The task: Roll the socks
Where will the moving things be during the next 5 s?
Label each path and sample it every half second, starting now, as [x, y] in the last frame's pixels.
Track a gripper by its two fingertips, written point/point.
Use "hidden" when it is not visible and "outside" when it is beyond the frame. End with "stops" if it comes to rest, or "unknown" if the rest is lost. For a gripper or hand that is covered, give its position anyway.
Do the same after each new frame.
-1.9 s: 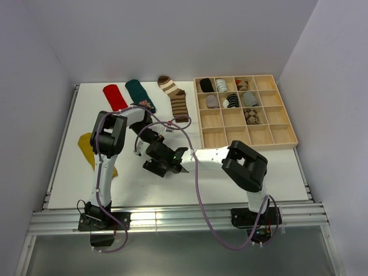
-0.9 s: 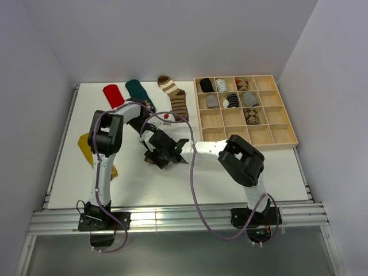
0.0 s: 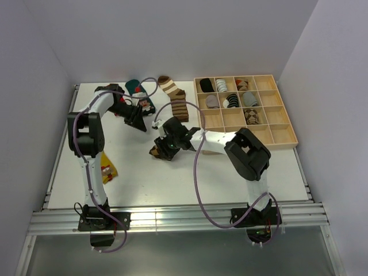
brown argyle sock roll: [160, 152] [172, 138] [207, 107] hidden [231, 118] stops
robot's left gripper: [144, 130]/[146, 130] [141, 124]/[143, 125] [140, 123]/[142, 123] [141, 123]/[143, 124] [141, 125]/[143, 125] [141, 126]/[143, 126] [141, 126]/[143, 126] [141, 126]/[143, 126] [140, 123]/[142, 124] [135, 124]/[138, 125] [91, 135]/[97, 136]
robot's right gripper: [162, 157]/[167, 152] [173, 140]/[179, 137] [207, 109]/[214, 109] [239, 107]/[246, 107] [233, 120]/[240, 119] [227, 121]/[233, 121] [228, 121]/[234, 123] [227, 121]/[234, 123] [227, 119]/[238, 122] [230, 113]/[241, 115] [231, 106]/[244, 109]

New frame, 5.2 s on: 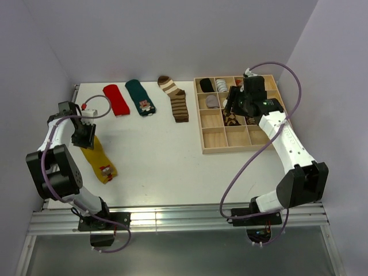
yellow bear sock: [98, 158] [103, 158] [124, 155] [147, 149] [156, 145] [156, 143] [156, 143] [156, 143] [156, 143] [157, 141] [160, 143]
robot's left gripper: [88, 147]/[93, 148] [96, 158]/[100, 158] [121, 151]/[124, 152] [149, 145]/[152, 147] [155, 142]/[158, 145] [149, 139]/[152, 146] [149, 150]/[152, 161] [152, 155]/[154, 165] [151, 159]/[153, 170] [153, 159]/[154, 166] [159, 162]/[159, 162]
robot's right gripper: [226, 108]/[239, 111] [220, 113]/[233, 115] [218, 114]/[231, 116] [214, 121]/[227, 122] [200, 132]/[213, 130] [202, 130]/[216, 128] [205, 130]/[218, 129] [206, 130]/[219, 129] [206, 131]/[220, 131] [207, 133]/[220, 133] [204, 135]/[216, 133]

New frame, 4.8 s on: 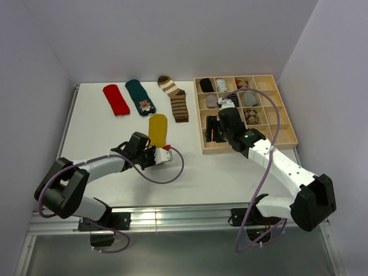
yellow bear sock: [157, 140] [163, 147] [163, 151] [162, 150] [162, 150] [164, 150] [166, 149] [166, 148] [167, 146] [169, 145] [171, 144]
robot's left gripper: [156, 161]/[156, 162] [161, 168]/[161, 168] [160, 172]/[160, 172] [159, 172]/[159, 172] [159, 172]/[159, 173] [159, 171]/[159, 172] [155, 154]/[156, 155] [143, 147]/[147, 153] [150, 150]/[152, 161] [158, 156]/[158, 170] [163, 155]/[162, 166]
robot's right gripper: [206, 134]/[219, 133] [199, 139]/[210, 136] [179, 164]/[187, 156] [165, 179]/[172, 170] [160, 175]/[166, 168] [161, 171]/[161, 171] [162, 171]/[162, 170] [162, 167]/[162, 167] [165, 166]/[165, 166] [167, 163]/[167, 163] [168, 162]/[169, 162]

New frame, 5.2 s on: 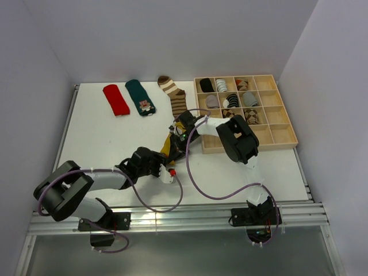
yellow bear sock: [172, 144] [174, 140] [165, 148] [159, 156] [157, 156] [156, 156] [156, 156] [158, 155] [160, 153] [161, 152] [162, 148]
robot's left gripper: [165, 154]/[163, 164] [168, 159]/[168, 161] [160, 170]/[160, 172] [156, 178]/[156, 179] [155, 177]/[156, 178] [155, 177]/[155, 178] [155, 177]/[155, 178] [153, 175]/[154, 176] [155, 149]/[156, 150] [130, 125]/[134, 128] [147, 154]/[149, 162]
robot's right gripper: [169, 162]/[169, 162] [170, 159]/[173, 161] [170, 137]/[178, 138] [190, 119]/[198, 120] [169, 161]/[175, 156] [156, 180]/[161, 174] [155, 179]/[159, 172] [155, 175]/[155, 175] [156, 173]/[156, 173] [160, 165]/[160, 165] [162, 164]/[162, 164]

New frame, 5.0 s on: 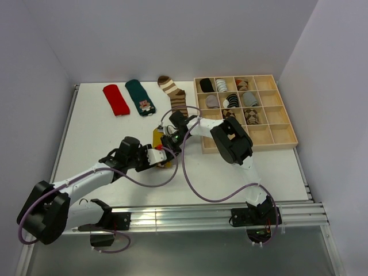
yellow bear sock: [162, 148] [163, 148] [164, 147] [164, 147] [164, 147] [163, 152] [161, 157] [161, 158] [161, 157] [161, 153] [161, 152]
robot's left gripper: [147, 154]/[150, 162] [158, 160]/[159, 169] [161, 162]/[162, 170] [162, 163]/[162, 163] [159, 163]/[159, 163] [160, 168]/[160, 168] [156, 173]/[156, 173] [155, 173]/[155, 173] [154, 169]/[155, 169] [148, 151]/[148, 151] [145, 151]/[148, 159]
robot's right gripper: [162, 164]/[162, 164] [163, 165]/[163, 165] [164, 165]/[164, 165] [164, 163]/[167, 163] [177, 145]/[184, 144] [172, 160]/[179, 155] [160, 177]/[165, 169] [157, 178]/[161, 171] [158, 174]/[160, 172] [158, 167]/[159, 166] [159, 167]/[161, 167]

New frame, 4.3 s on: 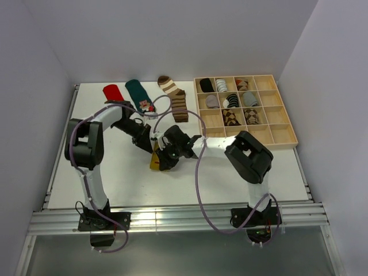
yellow bear sock: [161, 154] [161, 152] [161, 151] [160, 151] [162, 150] [163, 149] [160, 158] [157, 167] [155, 174] [154, 175] [157, 169]
robot's left gripper: [153, 152]/[153, 152] [141, 146]/[144, 150] [152, 160]/[153, 170] [157, 161]/[158, 170] [160, 163]/[160, 165] [159, 161]/[159, 161] [160, 163]/[160, 163] [160, 172]/[160, 172] [156, 180]/[156, 180] stops
robot's right gripper: [160, 169]/[162, 168] [158, 167]/[159, 166] [160, 167]/[161, 167] [160, 167]/[161, 167] [161, 166]/[163, 166] [168, 156]/[175, 155] [187, 139]/[195, 138] [167, 167]/[174, 160] [156, 180]/[161, 170] [156, 183]/[160, 174] [158, 180]/[159, 179]

